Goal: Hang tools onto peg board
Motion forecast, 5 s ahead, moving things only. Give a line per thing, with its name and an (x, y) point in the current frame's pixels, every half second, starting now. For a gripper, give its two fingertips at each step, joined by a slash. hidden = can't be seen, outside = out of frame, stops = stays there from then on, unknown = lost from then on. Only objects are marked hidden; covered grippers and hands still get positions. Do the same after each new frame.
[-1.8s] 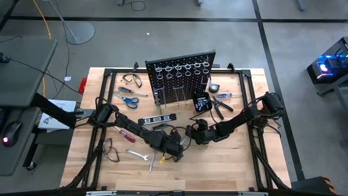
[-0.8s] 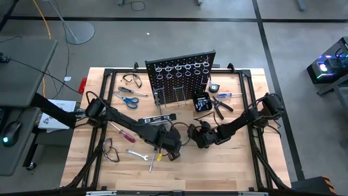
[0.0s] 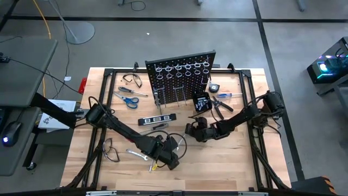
silver combination wrench: (181, 142) (181, 142) (181, 142) (181, 142) (180, 142) (179, 142) hidden hidden hidden hidden (161, 136)
robot's left gripper: (171, 150)/(174, 154) (171, 150)/(174, 155) (171, 150)/(174, 155) (171, 150)/(174, 155) (171, 150)/(174, 155) (172, 141)/(175, 146) (177, 135)/(179, 142) (174, 139)/(176, 146) (173, 142)/(174, 146) (169, 137)/(170, 140) (150, 143)/(152, 146)
robot's right gripper: (186, 131)/(186, 131) (187, 130)/(187, 130) (188, 130)/(188, 130) (188, 130)/(188, 130) (189, 132)/(189, 132) (193, 134)/(193, 134) (193, 134)/(193, 134) (192, 134)/(192, 134) (190, 134)/(190, 134) (190, 131)/(190, 131) (196, 126)/(196, 126)

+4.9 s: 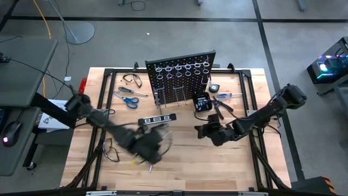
silver combination wrench: (162, 138) (156, 129) (150, 119) (148, 114) (148, 112) (148, 110) (151, 105) (153, 100) stops
robot's left gripper: (157, 141)/(159, 145) (141, 128)/(143, 132) (142, 117)/(143, 121) (141, 117)/(143, 121) (142, 114)/(143, 118) (137, 111)/(139, 115) (134, 106)/(141, 115) (136, 129)/(145, 137) (131, 147)/(140, 153) (127, 143)/(128, 155) (129, 145)/(126, 156)
robot's right gripper: (195, 127)/(195, 127) (196, 124)/(196, 124) (196, 123)/(196, 123) (197, 123)/(197, 123) (197, 123)/(197, 123) (197, 123)/(197, 123) (197, 123)/(197, 123) (218, 124)/(218, 124) (213, 127)/(217, 126) (212, 127)/(215, 126) (211, 125)/(215, 124)

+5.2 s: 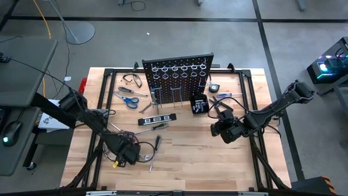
silver open-end wrench: (138, 155) (138, 155) (136, 155) (139, 152) (146, 150) (148, 149) (150, 145) (153, 144) (156, 144) (158, 144) hidden
black-handled nut driver: (155, 153) (155, 153) (155, 153) (155, 153) (156, 151) (157, 149) (158, 145) (159, 144) (164, 145) (167, 145) (173, 143)
robot's left gripper: (128, 147)/(126, 154) (128, 149)/(128, 149) (129, 151)/(129, 151) (134, 150)/(134, 150) (139, 149)/(139, 149) (142, 148)/(142, 148) (146, 145)/(146, 145) (149, 141)/(149, 141) (154, 144)/(154, 144) (156, 143)/(156, 143) (158, 143)/(158, 143)
robot's right gripper: (211, 125)/(215, 124) (211, 125)/(215, 123) (209, 126)/(213, 125) (178, 143)/(180, 142) (157, 155)/(160, 152) (162, 150)/(166, 145) (161, 149)/(166, 143) (164, 148)/(165, 147) (165, 152)/(169, 147) (172, 151)/(174, 147) (177, 148)/(177, 147)

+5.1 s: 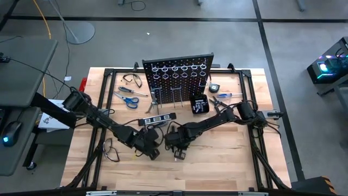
silver open-end wrench: hidden hidden (154, 117) (155, 111) (156, 105) (156, 102) stops
robot's left gripper: (159, 144)/(159, 144) (151, 144)/(151, 144) (144, 123)/(144, 123) (143, 122)/(143, 122) (143, 122)/(143, 122) (143, 123)/(143, 123) (135, 137)/(135, 137) (140, 162)/(140, 162) (138, 164)/(138, 164) (140, 140)/(140, 140) (151, 122)/(151, 122)
robot's right gripper: (181, 147)/(181, 147) (178, 142)/(178, 142) (162, 121)/(162, 121) (169, 120)/(169, 120) (168, 115)/(168, 115) (168, 119)/(172, 113) (194, 139)/(198, 131) (216, 159)/(221, 153) (221, 177)/(226, 173) (216, 167)/(220, 163) (213, 161)/(217, 157)

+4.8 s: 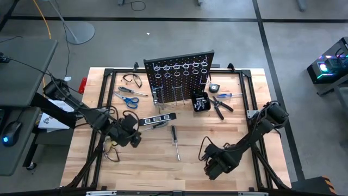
silver combination wrench: (155, 99) (155, 99) (155, 99) (155, 99) (155, 99) (155, 99) (155, 99) (155, 99) (155, 102) (155, 105) (156, 107)
silver open-end wrench: (156, 101) (156, 101) (156, 101) (156, 101) (156, 101) (156, 101) (156, 101) (156, 102) (156, 105) (156, 108) (157, 110)
gray and black screwdriver: (152, 127) (152, 127) (152, 127) (152, 127) (152, 128) (151, 128) (151, 129) (152, 129) (155, 132) (159, 134) (162, 132)
black spirit level: (157, 119) (157, 119) (157, 119) (157, 119) (157, 119) (157, 119) (157, 118) (157, 119) (157, 124) (157, 129) (157, 132)
robot's left gripper: (142, 132)/(142, 132) (156, 111)/(156, 111) (161, 107)/(161, 107) (161, 101)/(161, 101) (162, 104)/(162, 104) (154, 128)/(154, 128) (157, 125)/(159, 130) (155, 124)/(157, 129) (154, 143)/(154, 145) (155, 143)/(155, 145) (167, 130)/(167, 132)
robot's right gripper: (213, 162)/(217, 158) (213, 160)/(217, 156) (213, 161)/(217, 156) (213, 161)/(216, 157) (213, 162)/(216, 158) (212, 163)/(216, 159) (212, 162)/(216, 158) (211, 161)/(215, 157) (212, 161)/(215, 156) (203, 147)/(206, 143) (186, 142)/(188, 137)

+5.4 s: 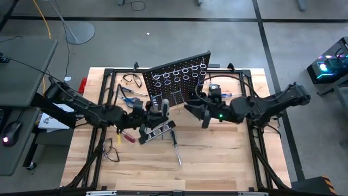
gray and black screwdriver: (164, 117) (170, 117) (177, 117) (177, 116) (195, 99) (208, 76) (210, 57) (206, 60) (204, 60) stops
robot's left gripper: (168, 116)/(168, 117) (171, 112)/(171, 114) (181, 116)/(181, 118) (182, 114)/(182, 116) (179, 113)/(180, 119) (162, 112)/(164, 120) (160, 112)/(162, 120) (160, 111)/(162, 119) (156, 113)/(159, 120) (158, 143)/(160, 151) (176, 140)/(172, 146)
robot's right gripper: (184, 106)/(185, 103) (175, 107)/(177, 101) (170, 109)/(172, 102) (172, 106)/(174, 102) (178, 107)/(179, 103) (212, 53)/(216, 50) (211, 38)/(215, 35) (202, 48)/(206, 45) (203, 50)/(212, 43) (211, 67)/(217, 58) (210, 78)/(217, 67)

